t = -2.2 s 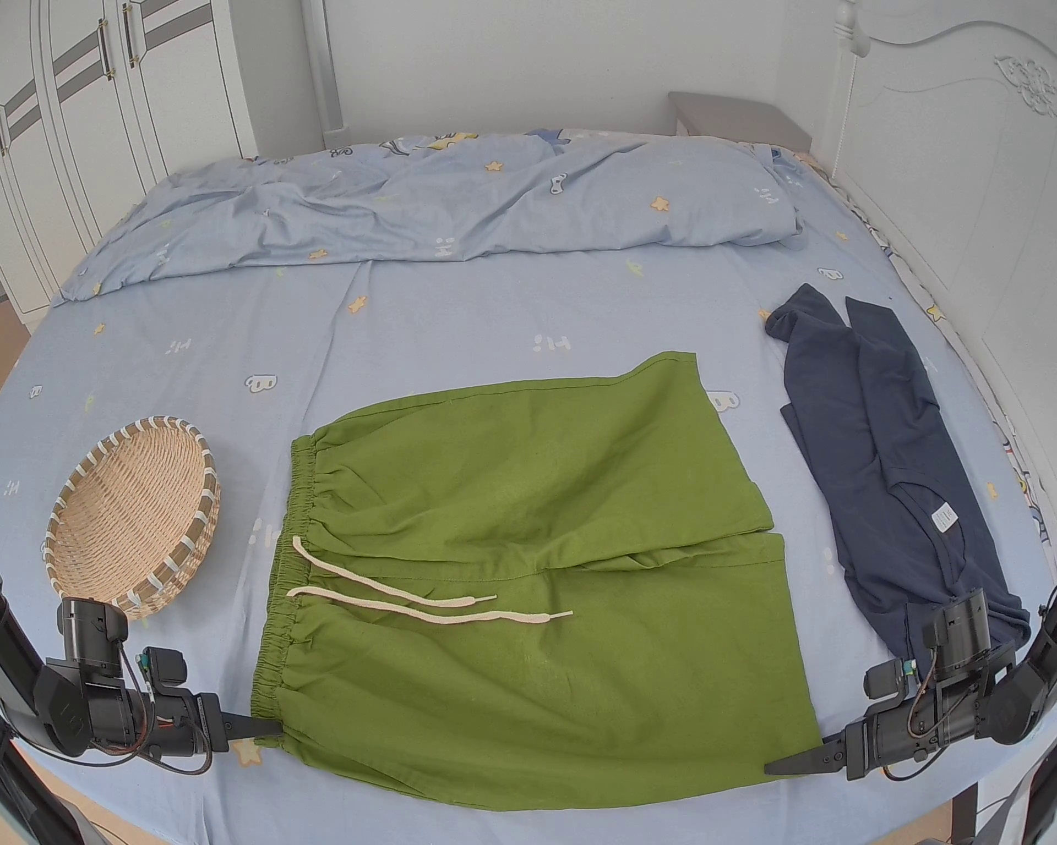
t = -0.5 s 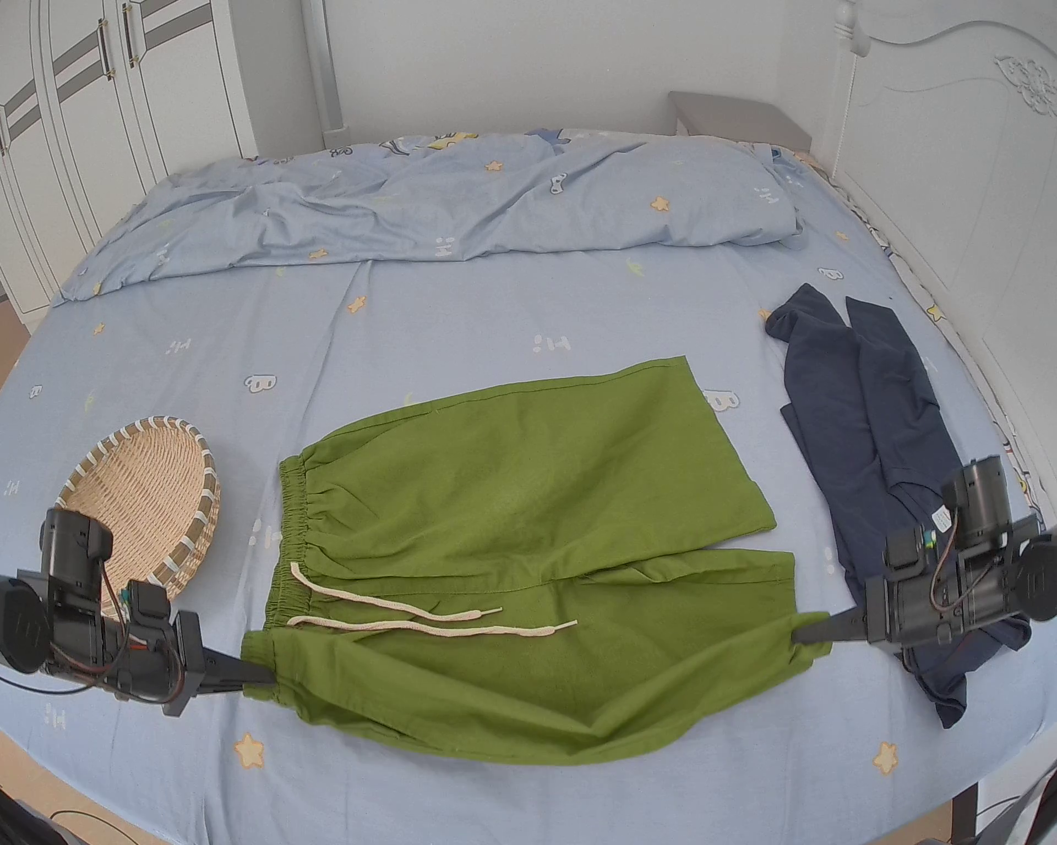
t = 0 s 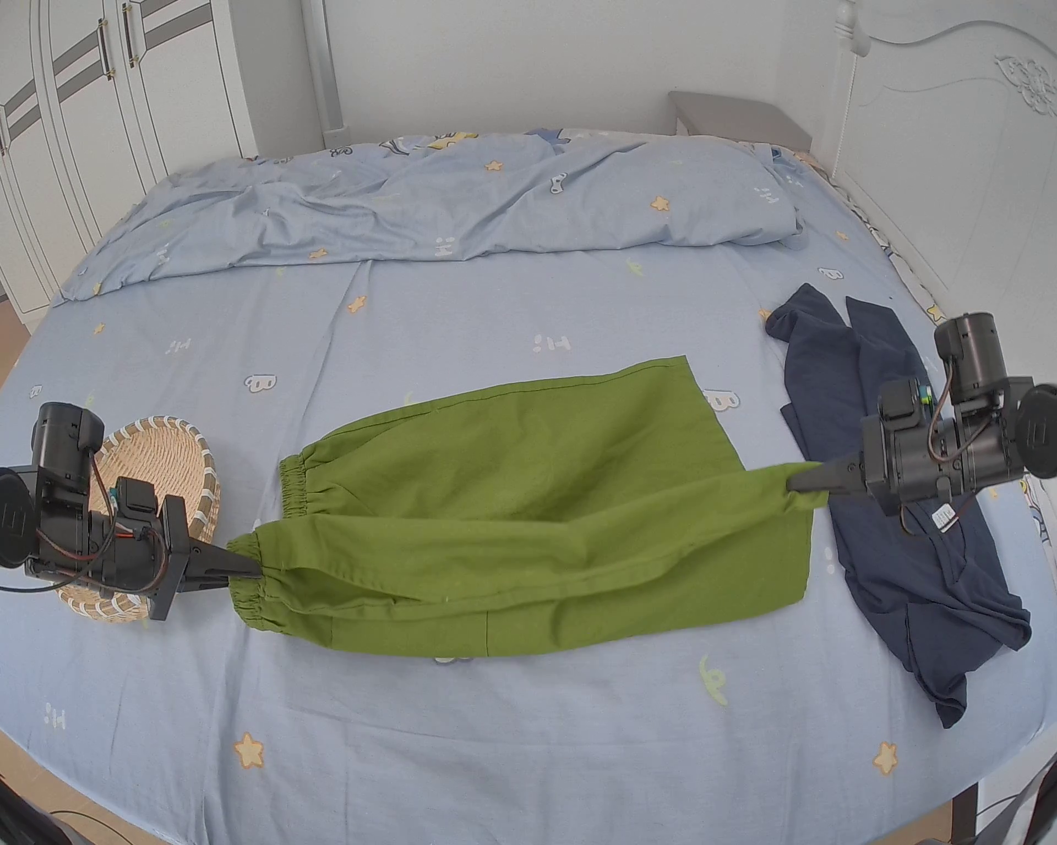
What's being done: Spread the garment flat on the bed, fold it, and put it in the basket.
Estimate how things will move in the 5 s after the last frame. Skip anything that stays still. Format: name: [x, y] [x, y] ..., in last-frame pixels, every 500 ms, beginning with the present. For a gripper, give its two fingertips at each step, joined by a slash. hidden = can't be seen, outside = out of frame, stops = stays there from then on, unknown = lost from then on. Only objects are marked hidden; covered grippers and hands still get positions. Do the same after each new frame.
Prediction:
green shorts: [533, 523] [533, 495] [529, 477] stops
robot's left gripper: [249, 569]/[252, 563] [248, 506]/[251, 499] [257, 466]/[260, 460] [259, 456]/[262, 450] [265, 466]/[274, 451] [277, 488]/[311, 435] [301, 443]/[331, 383] [305, 414]/[328, 355] [301, 416]/[326, 356] [278, 473]/[300, 424] [262, 529]/[297, 488]
robot's right gripper: [785, 487]/[788, 489] [759, 380]/[761, 383] [737, 339]/[740, 342] [726, 338]/[728, 339] [716, 358]/[720, 360] [684, 374]/[724, 396] [679, 383]/[719, 405] [677, 393]/[717, 415] [694, 401]/[734, 424] [719, 413]/[758, 437] [730, 416]/[768, 438]

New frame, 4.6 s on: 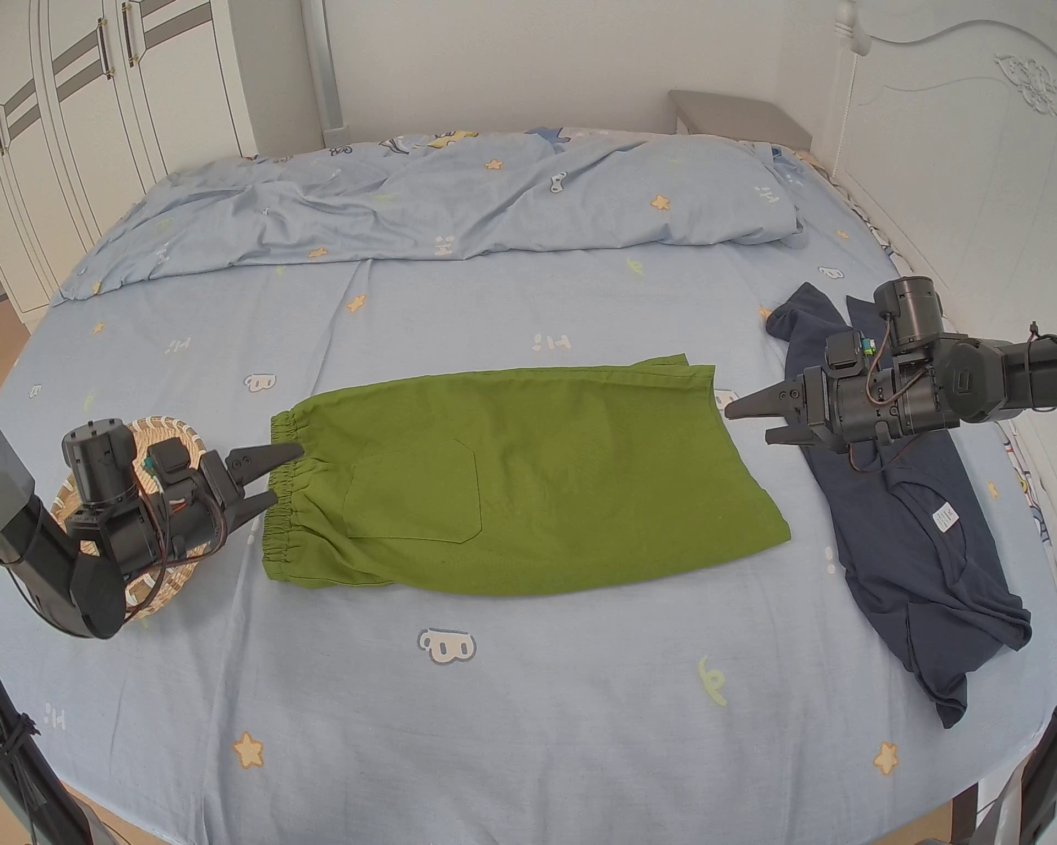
green shorts: [522, 477] [522, 477] [522, 477] [523, 476] [523, 475] [517, 474] [517, 474] [517, 474] [520, 482] [528, 502] [532, 596]
robot's left gripper: [269, 489]/[292, 445] [265, 530]/[302, 489] [282, 519]/[321, 480] [283, 524]/[323, 488] [322, 508]/[331, 495] [308, 492]/[313, 484] [307, 487]/[313, 479] [309, 488]/[315, 480] [308, 487]/[313, 479] [301, 528]/[307, 520] [283, 599]/[289, 593]
robot's right gripper: [724, 415]/[762, 438] [730, 415]/[768, 438] [729, 416]/[767, 438] [726, 419]/[764, 440] [729, 416]/[767, 438] [728, 441]/[772, 462] [708, 484]/[750, 504] [698, 489]/[730, 517] [720, 497]/[723, 499] [739, 508]/[742, 511] [775, 637]/[778, 639]

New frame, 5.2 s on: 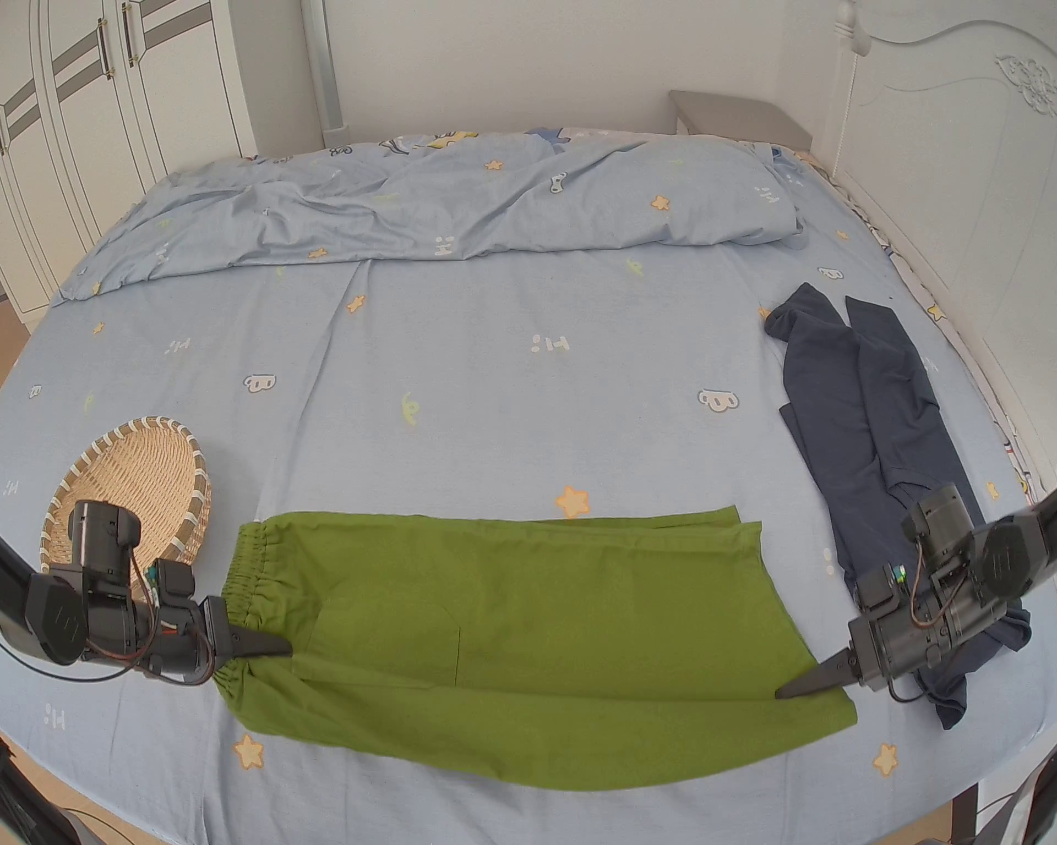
green shorts: [530, 642] [520, 698] [507, 704] [488, 708] [471, 704] [481, 687] [536, 680] [586, 685] [603, 696] [611, 707] [614, 711]
robot's left gripper: [273, 644]/[280, 640] [265, 702]/[273, 700] [259, 704]/[266, 702] [205, 676]/[215, 678] [223, 678]/[234, 683] [284, 637]/[297, 647] [423, 658]/[442, 668] [574, 673]/[598, 679] [673, 699]/[696, 702] [659, 711]/[791, 718] [551, 648]/[657, 613]
robot's right gripper: [778, 694]/[781, 694] [772, 749]/[778, 748] [772, 718]/[798, 715] [807, 564]/[831, 577] [809, 552]/[832, 566] [810, 553]/[835, 566] [809, 557]/[836, 569] [808, 559]/[835, 571] [805, 563]/[834, 574] stops

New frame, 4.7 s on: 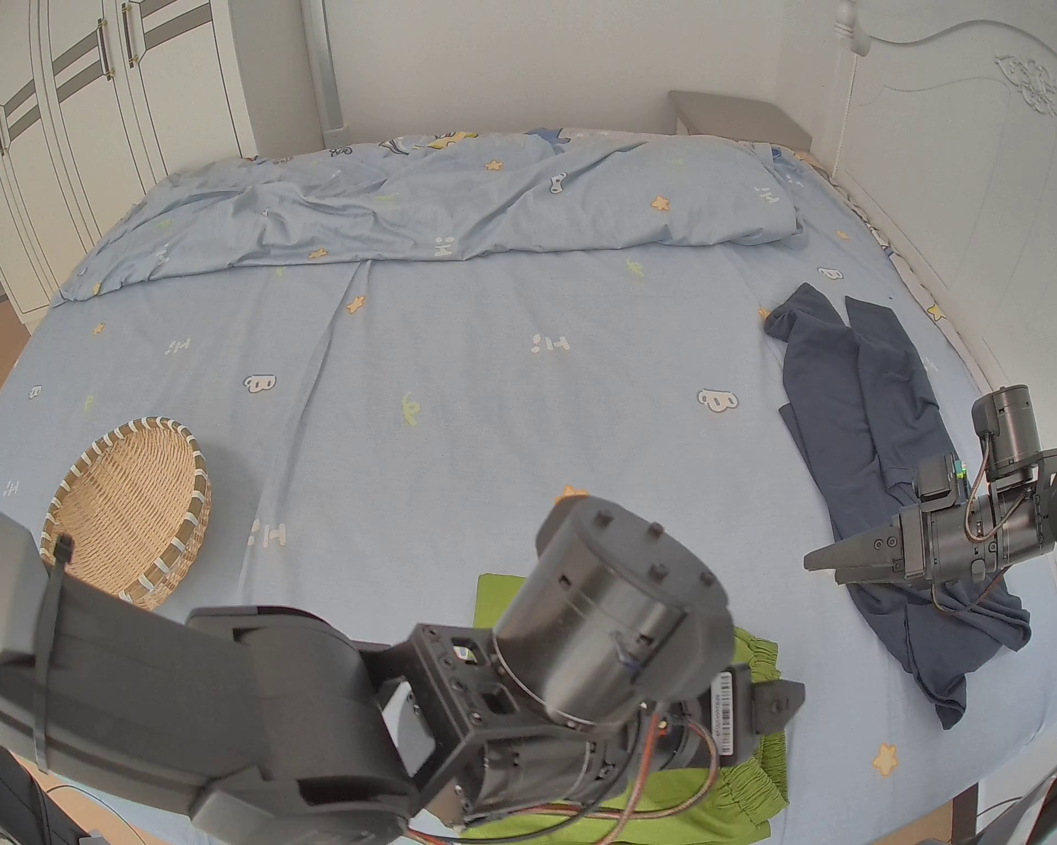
green shorts: [614, 711] [614, 711] [614, 711] [603, 712] [589, 712] [562, 695] [505, 636] [488, 627] [481, 625] [459, 612] [389, 555]
robot's left gripper: [663, 697]/[793, 683] [453, 670]/[537, 647] [452, 694]/[514, 688] [507, 724]/[568, 718] [545, 736]/[551, 736] [511, 710]/[517, 707] [477, 600]/[483, 596] [460, 591]/[466, 587] [464, 597]/[470, 593] [454, 598]/[460, 594] [350, 478]/[354, 473]

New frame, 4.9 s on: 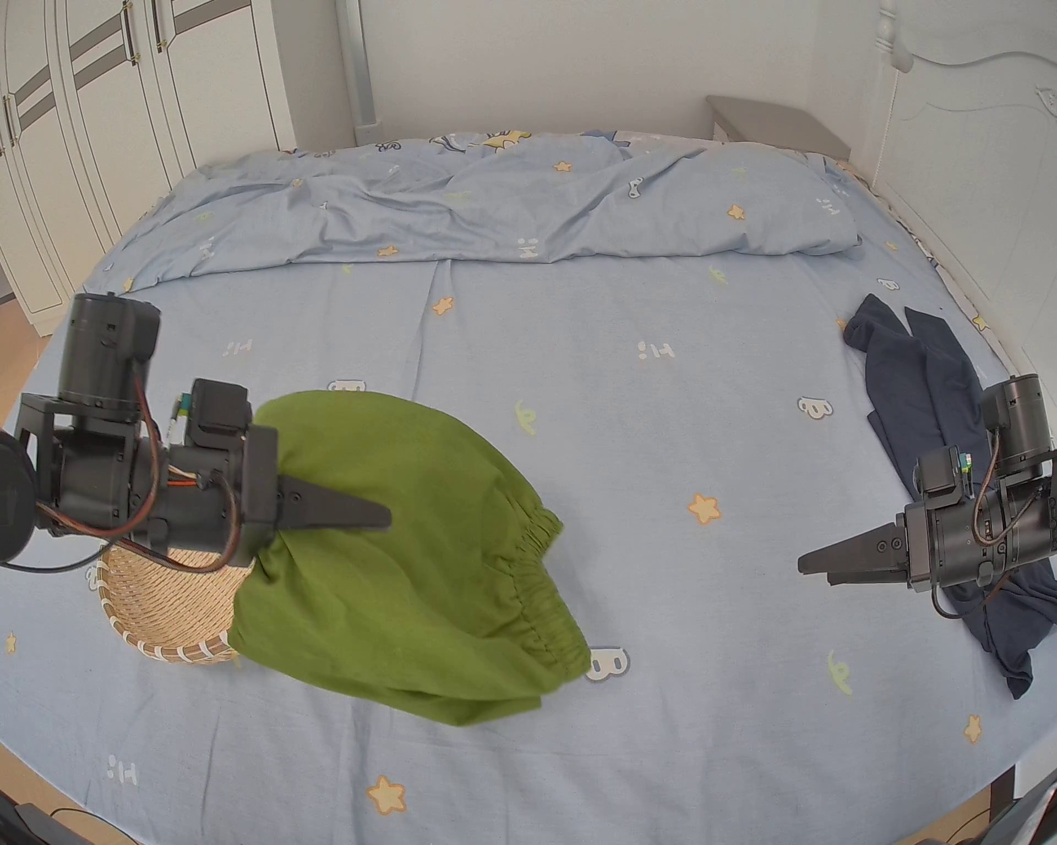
green shorts: [400, 558] [346, 543] [293, 528] [240, 513] stops
robot's left gripper: [376, 508]/[381, 504] [234, 356]/[237, 350] [154, 382]/[156, 377] [181, 491]/[182, 486] [182, 520]/[186, 515] [194, 547]/[211, 533] [116, 553]/[177, 526] [71, 529]/[136, 505] [46, 639]/[95, 646] [43, 714]/[105, 752] [41, 703]/[113, 743]
robot's right gripper: [797, 568]/[825, 577] [797, 569]/[824, 578] [798, 572]/[825, 580] [799, 581]/[824, 584] [796, 586]/[822, 588] [796, 587]/[821, 588] [796, 588]/[821, 589] [818, 635]/[847, 614] [905, 750]/[928, 689] [939, 804]/[973, 724] [995, 706]/[1050, 668]

